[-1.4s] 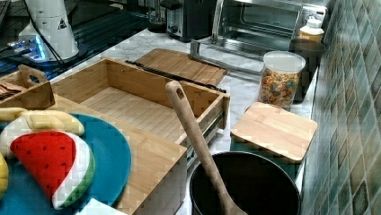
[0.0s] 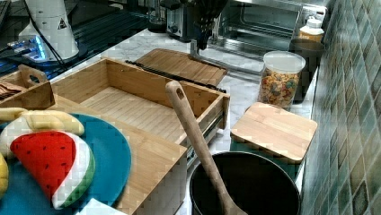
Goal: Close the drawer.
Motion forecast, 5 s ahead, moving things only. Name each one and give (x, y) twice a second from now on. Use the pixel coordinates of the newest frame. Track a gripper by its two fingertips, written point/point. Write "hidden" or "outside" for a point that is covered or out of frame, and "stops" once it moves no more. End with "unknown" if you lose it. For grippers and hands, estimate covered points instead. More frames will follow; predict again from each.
wooden drawer with black handle: (141, 108) (141, 108) (139, 109) (135, 112) (115, 128) (91, 146) (79, 156) stops
black robot gripper: (201, 49)/(204, 48) (190, 69)/(193, 68) (182, 82)/(186, 81) (180, 84)/(184, 83) (162, 99)/(166, 97) (140, 116)/(144, 114) (127, 126)/(132, 124) stops

